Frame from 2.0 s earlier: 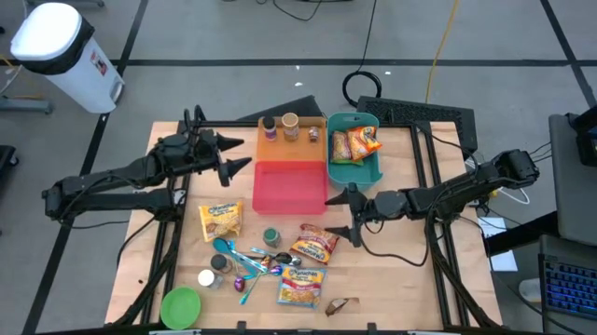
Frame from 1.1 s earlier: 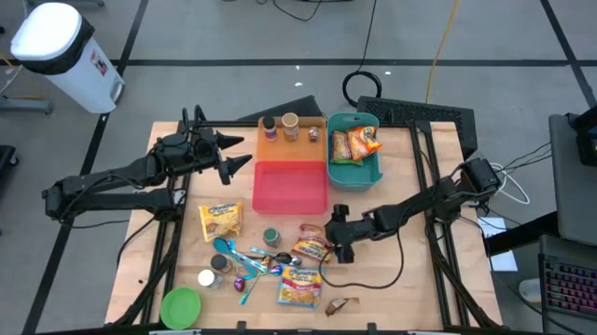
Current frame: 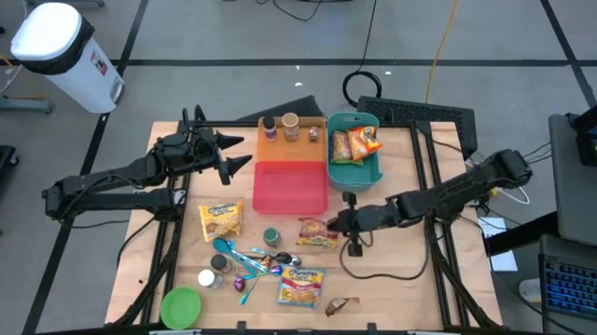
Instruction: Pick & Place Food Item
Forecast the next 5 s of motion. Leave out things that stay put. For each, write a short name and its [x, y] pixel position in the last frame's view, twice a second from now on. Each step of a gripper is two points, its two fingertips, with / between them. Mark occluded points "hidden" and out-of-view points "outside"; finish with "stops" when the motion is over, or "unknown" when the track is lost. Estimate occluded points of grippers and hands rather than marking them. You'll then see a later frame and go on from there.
red ramen packet: [319, 234] [338, 181] [356, 152] [353, 169] stops
amber sauce bottle: [340, 305] [340, 305] [340, 305] [340, 305] [340, 305] [340, 305] [340, 305] [340, 305] [340, 305] [335, 304] [331, 293]
robot's right gripper: [326, 228]/[326, 228] [350, 179]/[350, 179] [366, 150]/[366, 150] [358, 169]/[358, 169] [354, 170]/[357, 162] [349, 199]/[350, 183] [359, 271]/[353, 255] [352, 292]/[345, 277] [346, 308]/[338, 293] [340, 304]/[335, 298] [335, 300]/[335, 299]

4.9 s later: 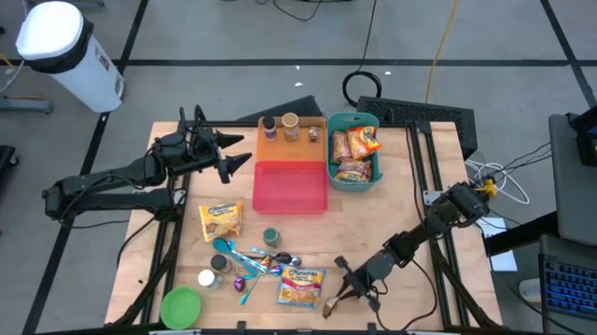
amber sauce bottle: [333, 304] [324, 249] [319, 208] [318, 193] [318, 195] [318, 195] [317, 195] [285, 147] [267, 125] [268, 133] [270, 141]
robot's left gripper: [244, 136]/[252, 153] [244, 135]/[252, 152] [244, 130]/[254, 145] [278, 146]/[283, 165] [306, 173]/[305, 200] [313, 175]/[314, 196] [311, 185]/[311, 186] [279, 140]/[279, 140] [260, 123]/[260, 123] [257, 132]/[257, 132] [262, 136]/[262, 136]
robot's right gripper: [336, 301]/[336, 301] [332, 260]/[332, 260] [323, 194]/[323, 194] [323, 196]/[323, 196] [323, 196]/[323, 196] [323, 196]/[323, 196] stops

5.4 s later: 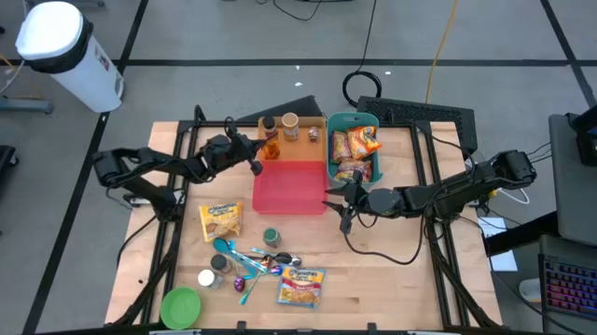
green-lidded spice jar: [271, 237] [271, 237] [271, 237] [271, 237] [271, 237] [271, 237] [271, 237] [271, 237] [276, 230] [285, 196] [287, 144]
robot's left gripper: [266, 141]/[266, 141] [266, 143]/[266, 143] [263, 140]/[267, 146] [262, 136]/[270, 146] [272, 172]/[271, 186] [275, 210]/[274, 229] [276, 225]/[272, 248] [277, 226]/[272, 247] [276, 228]/[274, 242] [288, 177]/[290, 191] [282, 130]/[287, 142]

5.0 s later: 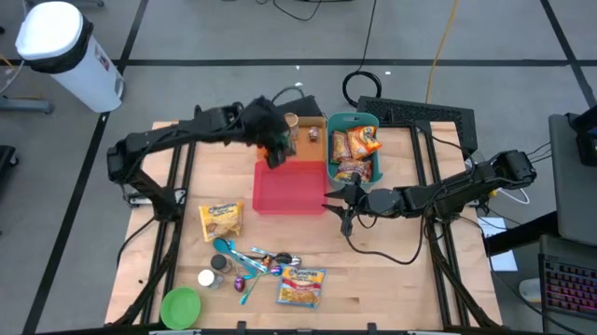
robot's left gripper: [283, 132]/[288, 144] [282, 133]/[287, 143] [283, 136]/[289, 146] [282, 134]/[288, 146] [278, 128]/[286, 141] [272, 140]/[278, 154] [231, 193]/[236, 209] [213, 233]/[220, 248] [213, 252]/[224, 263] [215, 250]/[226, 262] [221, 246]/[233, 258]

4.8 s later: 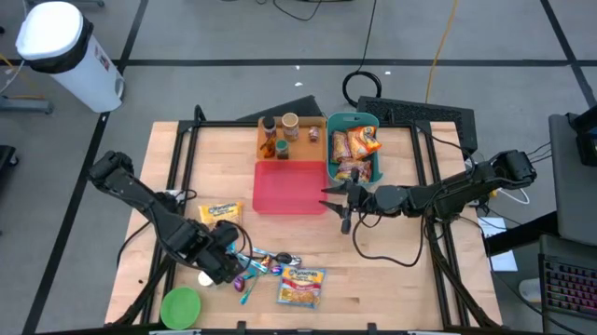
black-lidded spice jar: hidden hidden hidden hidden hidden hidden hidden hidden hidden [278, 185] [291, 129]
robot's left gripper: [222, 249]/[233, 261] [216, 243]/[231, 256] [209, 252]/[225, 264] [212, 253]/[226, 263] [213, 255]/[225, 264] [212, 253]/[227, 265] [210, 251]/[226, 264] [209, 258]/[220, 265] [231, 244]/[240, 254] [266, 172]/[272, 184] [282, 118]/[289, 127]

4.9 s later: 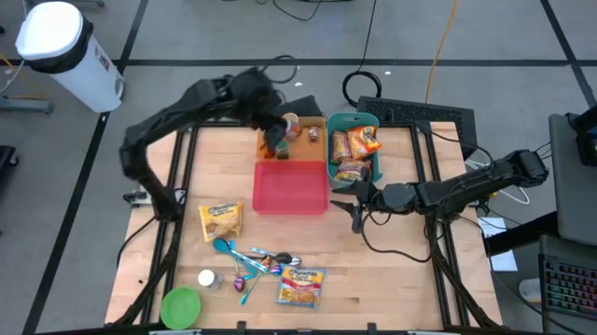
black-lidded spice jar: [291, 129] hidden hidden hidden hidden hidden hidden hidden [299, 151] stops
robot's left gripper: [277, 120]/[284, 130] [291, 132]/[297, 141] [293, 147]/[299, 157] [295, 148]/[300, 158] [296, 144]/[304, 158] [296, 142]/[302, 156] [295, 135]/[302, 150] [300, 145]/[304, 163] [260, 215]/[256, 240] [239, 283]/[235, 310] [221, 264]/[226, 288]

